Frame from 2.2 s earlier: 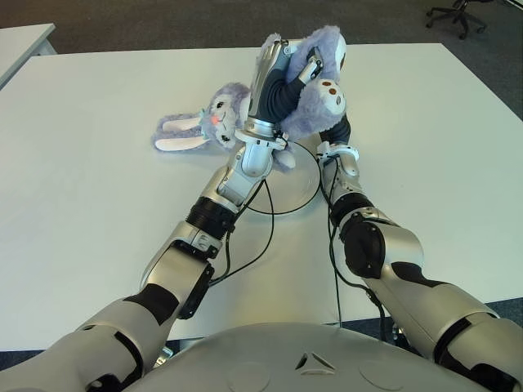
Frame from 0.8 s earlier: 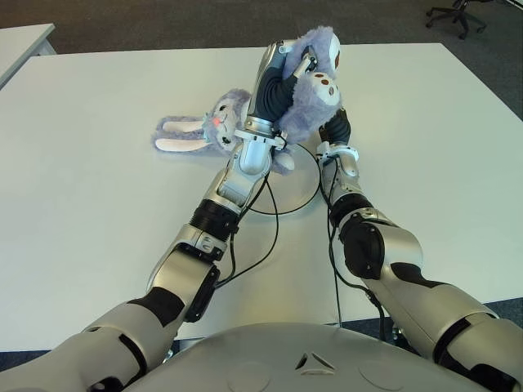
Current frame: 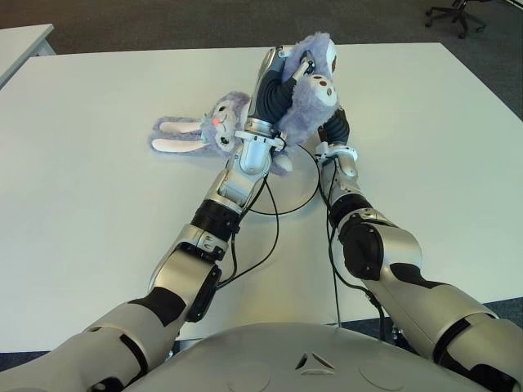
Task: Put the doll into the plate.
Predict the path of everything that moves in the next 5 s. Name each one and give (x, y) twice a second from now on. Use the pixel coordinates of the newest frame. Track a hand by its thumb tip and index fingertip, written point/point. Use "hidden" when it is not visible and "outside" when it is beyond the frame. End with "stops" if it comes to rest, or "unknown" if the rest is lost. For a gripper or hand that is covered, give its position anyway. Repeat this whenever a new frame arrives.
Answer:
purple plush bunny doll: (262, 113) (261, 113) (259, 113) (257, 113) (253, 115) (249, 117) stops
left robot hand: (306, 53)/(303, 51) (303, 54)/(300, 52) (302, 54)/(299, 53) (300, 55)/(298, 54) (297, 59)/(295, 58) (293, 64)/(291, 62) (290, 66)/(289, 65) (289, 68)/(288, 66) (289, 69)/(288, 67) (290, 69)/(289, 68) (293, 70)/(292, 69)

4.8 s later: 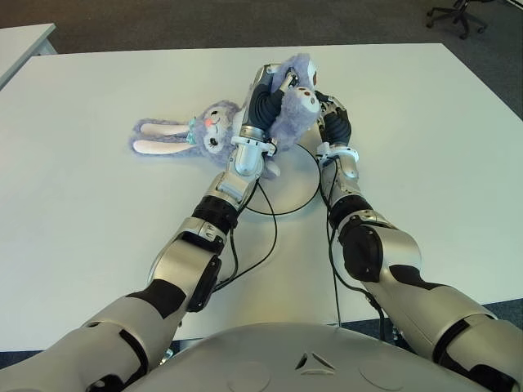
left robot hand: (291, 69)/(289, 69) (297, 72)/(296, 69) (311, 76)/(303, 70) (311, 74)/(304, 67) (315, 80)/(302, 63) (318, 85)/(300, 57) (322, 90)/(295, 47) (319, 96)/(293, 42) (317, 104)/(295, 47) (317, 114)/(297, 55) (316, 117)/(300, 61)

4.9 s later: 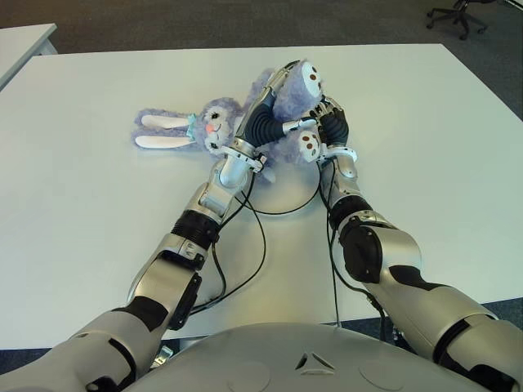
purple plush bunny doll: (248, 125) (248, 125) (247, 128) (245, 132) (244, 135) (243, 138) (243, 139) (242, 140) (241, 141) (238, 141) (235, 141)
left robot hand: (316, 121)/(299, 60) (315, 114)/(300, 70) (313, 125)/(302, 80) (308, 141)/(301, 88) (304, 151)/(296, 96) (300, 159)/(292, 102) (297, 162)/(289, 105) (295, 165)/(288, 107) (290, 168)/(283, 108) (281, 169)/(274, 106) (271, 170)/(265, 104)
right robot hand: (320, 100)/(318, 91) (321, 100)/(318, 91) (321, 100)/(318, 91) (319, 100)/(317, 91) (318, 101)/(317, 91) (316, 102)/(316, 92) (315, 103)/(316, 93) (315, 104)/(316, 93) (313, 105)/(315, 94) stops

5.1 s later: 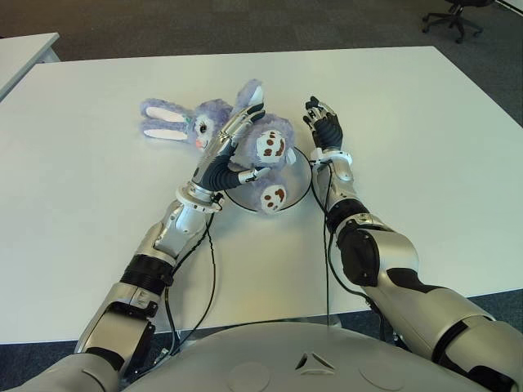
left robot hand: (270, 170)/(263, 104) (264, 165)/(256, 100) (260, 161)/(251, 97) (257, 160)/(248, 97) (249, 163)/(240, 92) (241, 164)/(228, 88) (230, 157)/(212, 81) (222, 151)/(199, 75) (215, 147)/(188, 71) (202, 135)/(173, 69) (190, 123)/(158, 68)

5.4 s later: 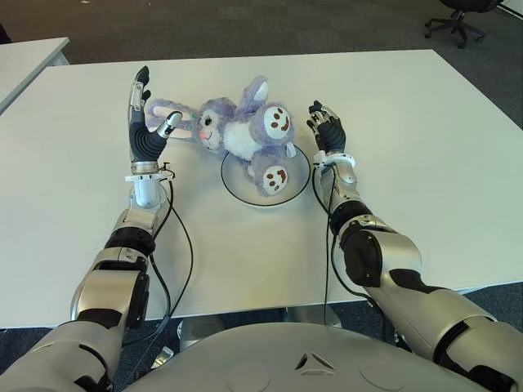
left robot hand: (180, 114)/(146, 66) (181, 109)/(145, 69) (192, 111)/(157, 73) (206, 114)/(173, 77) (216, 116)/(187, 79) (218, 114)/(193, 80) (213, 109)/(191, 79) (207, 104)/(187, 78) (201, 98)/(183, 77) (193, 96)/(176, 78) (186, 94)/(168, 80)
right robot hand: (314, 112)/(316, 101) (316, 112)/(319, 101) (319, 111)/(321, 100) (318, 111)/(321, 100) (317, 109)/(319, 99) (316, 109)/(318, 98) (315, 109)/(318, 98) (315, 109)/(318, 98) (315, 109)/(318, 98) (315, 105)/(323, 95) (316, 102)/(327, 93)

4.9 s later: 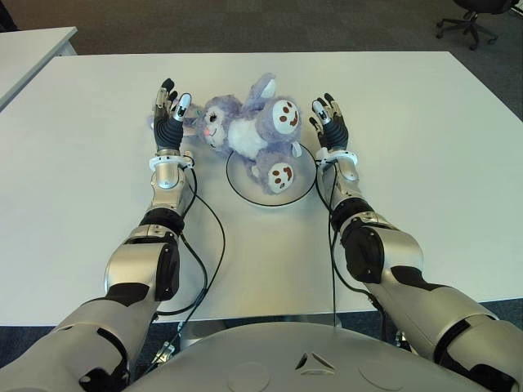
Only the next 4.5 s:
left robot hand: (187, 95)/(170, 79) (185, 94)/(168, 82) (188, 96)/(172, 85) (190, 98)/(176, 90) (190, 99)/(177, 94) stops
right robot hand: (315, 102)/(327, 93) (319, 100)/(329, 93) (321, 99)/(330, 93) (325, 98)/(333, 94) (330, 97)/(335, 95) (334, 96)/(336, 95) (337, 96)/(338, 95) (340, 96)/(340, 96) stops

